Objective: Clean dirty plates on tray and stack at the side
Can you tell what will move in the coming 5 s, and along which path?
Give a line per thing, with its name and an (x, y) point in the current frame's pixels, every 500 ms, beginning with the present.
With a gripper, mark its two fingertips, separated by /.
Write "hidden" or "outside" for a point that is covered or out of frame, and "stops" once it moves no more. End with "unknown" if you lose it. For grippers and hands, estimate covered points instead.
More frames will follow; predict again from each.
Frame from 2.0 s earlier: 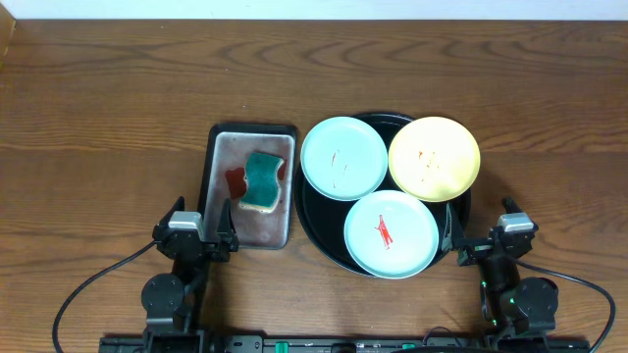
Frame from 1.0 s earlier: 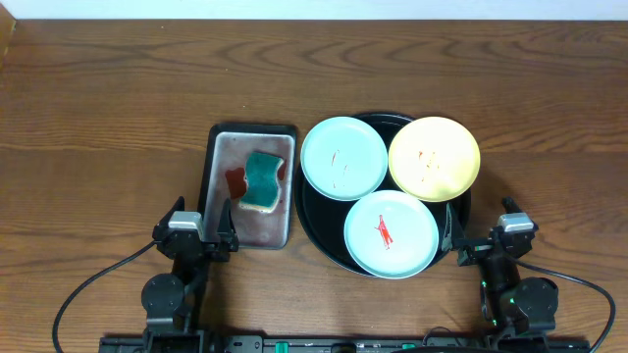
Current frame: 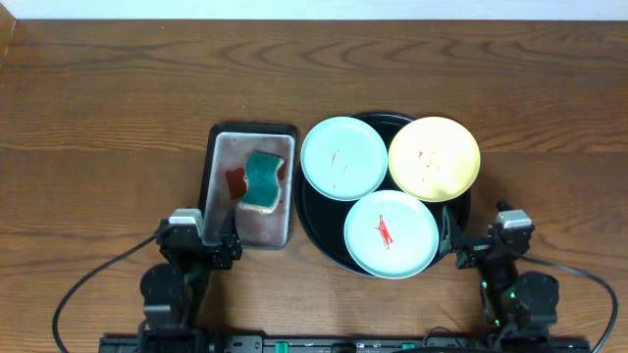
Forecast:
green and yellow sponge: (261, 181) (261, 181) (261, 181) (261, 182) (262, 182) (262, 182) (259, 178) (251, 161) (243, 144) (242, 140) (242, 127)
robot's left gripper: (194, 207)/(234, 210) (194, 200)/(234, 198) (207, 190)/(243, 181) (238, 164)/(274, 163) (253, 179)/(275, 179) (263, 179)/(265, 179) (259, 178)/(261, 177) (247, 149)/(250, 148) (242, 140)/(243, 139) (242, 138)/(244, 138) (242, 122)/(244, 122)
robot's right gripper: (447, 207)/(498, 201) (440, 203)/(489, 199) (427, 202)/(473, 198) stops

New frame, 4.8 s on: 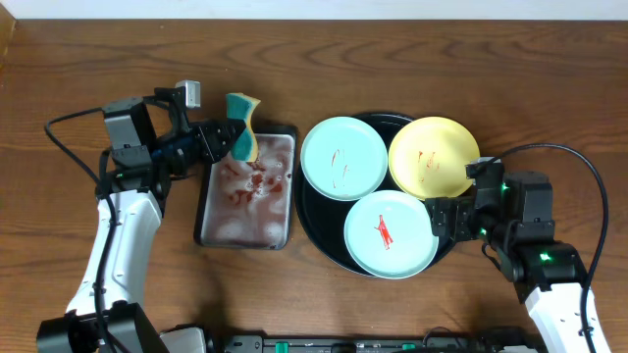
green and yellow sponge: (242, 127) (242, 126) (249, 175) (262, 199) (344, 189) (359, 209) (375, 222) (385, 223) (341, 206) (269, 179) (246, 185)
light green plate: (391, 234) (391, 234) (391, 234) (391, 234) (390, 233) (388, 233) (387, 232) (388, 231) (388, 229) (396, 215) (405, 197)
robot's left gripper: (242, 123)/(243, 123) (243, 123)/(244, 123) (251, 171)/(253, 171) (264, 194)/(267, 194) (354, 189)/(357, 190) (393, 230)/(395, 231) (373, 215)/(376, 215) (389, 227)/(391, 228) (354, 202)/(356, 203) (266, 171)/(268, 170) (240, 182)/(242, 181)
robot's right gripper: (428, 201)/(473, 197) (428, 201)/(473, 197) (426, 211)/(462, 210) (426, 222)/(441, 222) (432, 224)/(432, 224) (431, 224)/(431, 224) (430, 224)/(430, 224) (431, 224)/(431, 224) (430, 224)/(430, 224) (444, 207)/(444, 207) (453, 190)/(453, 190)

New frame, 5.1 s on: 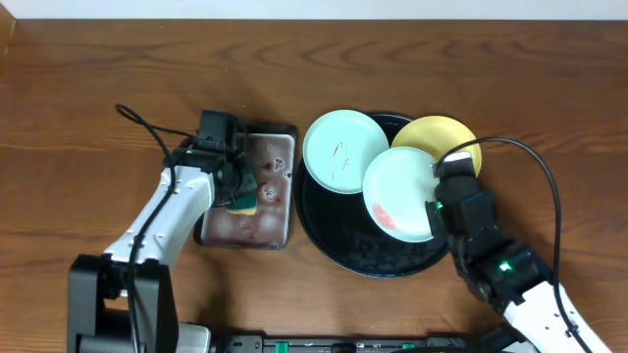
light green plate: (406, 194) (397, 174) (398, 165) (453, 158) (534, 176) (538, 179) (529, 178) stops
yellow plate: (436, 158) (436, 158) (436, 158) (436, 158) (436, 158) (436, 158) (436, 158) (436, 158) (431, 169) (425, 181) (415, 191)
robot's left gripper: (241, 184)/(243, 184) (241, 186)/(244, 185) (241, 186)/(244, 185) (241, 186)/(244, 185) (241, 186)/(244, 185) (241, 186)/(244, 185) (241, 186)/(244, 185) (241, 187)/(244, 186) (241, 187)/(244, 186) (245, 179)/(247, 178) (254, 186)/(257, 185)
robot's right gripper: (453, 185)/(453, 185) (439, 168)/(439, 168) (432, 164)/(432, 164) (496, 161)/(496, 161) (583, 202)/(583, 202) (568, 199)/(572, 206) (523, 144)/(546, 164) (463, 150)/(492, 156) (477, 155)/(477, 155) (464, 183)/(464, 183) (457, 188)/(457, 188)

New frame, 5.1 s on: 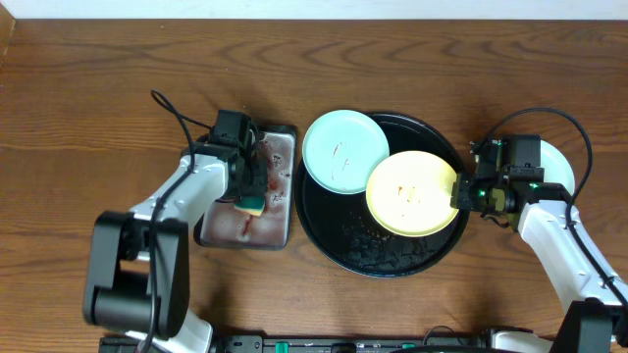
green and yellow sponge: (252, 187) (248, 155) (240, 140) (240, 138) (242, 138) (242, 138) (242, 138) (257, 176) (343, 185) (394, 226) (394, 228)
yellow plate: (413, 193) (406, 201) (404, 203) (404, 203) (404, 204) (404, 205) (404, 205) (402, 223) (390, 230) stops
robot's left gripper: (254, 185)/(256, 185) (249, 147)/(251, 146) (239, 134)/(241, 133) (238, 134)/(240, 133) (239, 135)/(241, 133) (239, 135)/(241, 133) (239, 135)/(241, 133) (259, 175)/(261, 174) (346, 183)/(348, 184) (397, 228)/(399, 229) (370, 210)/(372, 211)
robot's right gripper: (456, 189)/(456, 189) (447, 195)/(447, 195) (447, 195)/(447, 195) (447, 195)/(447, 195) (447, 195)/(447, 195) (447, 195)/(447, 195) (447, 195)/(447, 195) (443, 214)/(443, 214) (431, 228)/(431, 228) stops

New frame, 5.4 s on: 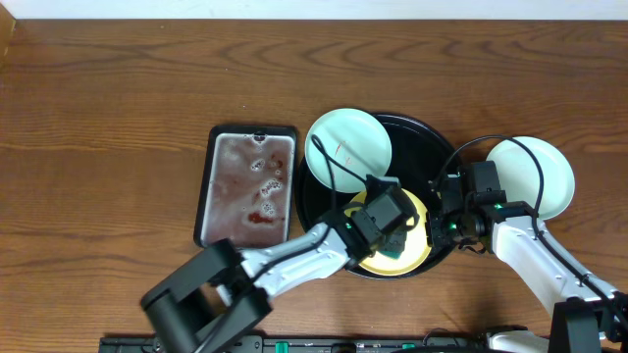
green and yellow sponge: (394, 230) (368, 216) (395, 229) (361, 208) (325, 199) (290, 191) (254, 182) stops
yellow plate: (386, 231) (386, 228) (386, 231) (386, 231) (398, 212) (411, 192) (424, 173) (429, 167) (435, 162) (504, 153) (546, 172)
robot's left gripper: (394, 229)/(397, 229) (363, 217)/(365, 218) (392, 227)/(394, 227) (362, 211)/(365, 211) (287, 176)/(289, 176) (249, 169)/(251, 169) (252, 181)/(255, 180) stops
robot's right gripper: (429, 229)/(429, 229) (428, 229)/(428, 229) (429, 229)/(429, 229) (429, 229)/(429, 229) (434, 219)/(434, 219) (473, 186)/(473, 186) (463, 162)/(463, 162) (443, 150)/(443, 150) (459, 150)/(459, 150) (549, 170)/(549, 170) (582, 199)/(582, 199)

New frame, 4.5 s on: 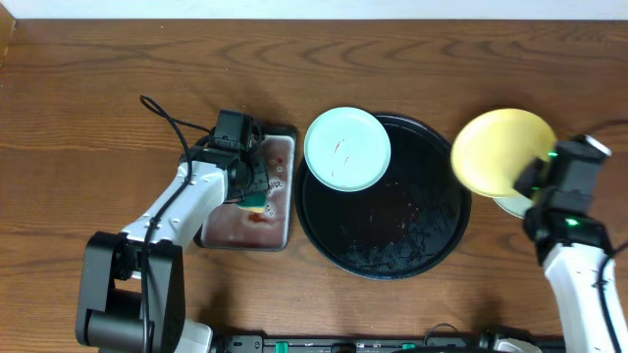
yellow plate: (504, 153) (546, 172) (530, 177) stops
light green plate: (347, 149) (347, 149) (347, 149) (347, 149) (347, 149) (347, 149) (343, 151) (341, 152) (341, 152) (364, 175) (380, 194)
robot's right gripper: (549, 170)/(549, 170) (582, 199)/(582, 199) (524, 140)/(545, 158) (445, 151)/(474, 153) (422, 147)/(455, 143) (387, 151)/(414, 143) (372, 152)/(386, 148) (382, 152)/(392, 151) (378, 155)/(385, 155) (393, 170)/(393, 170) (424, 196)/(424, 196)

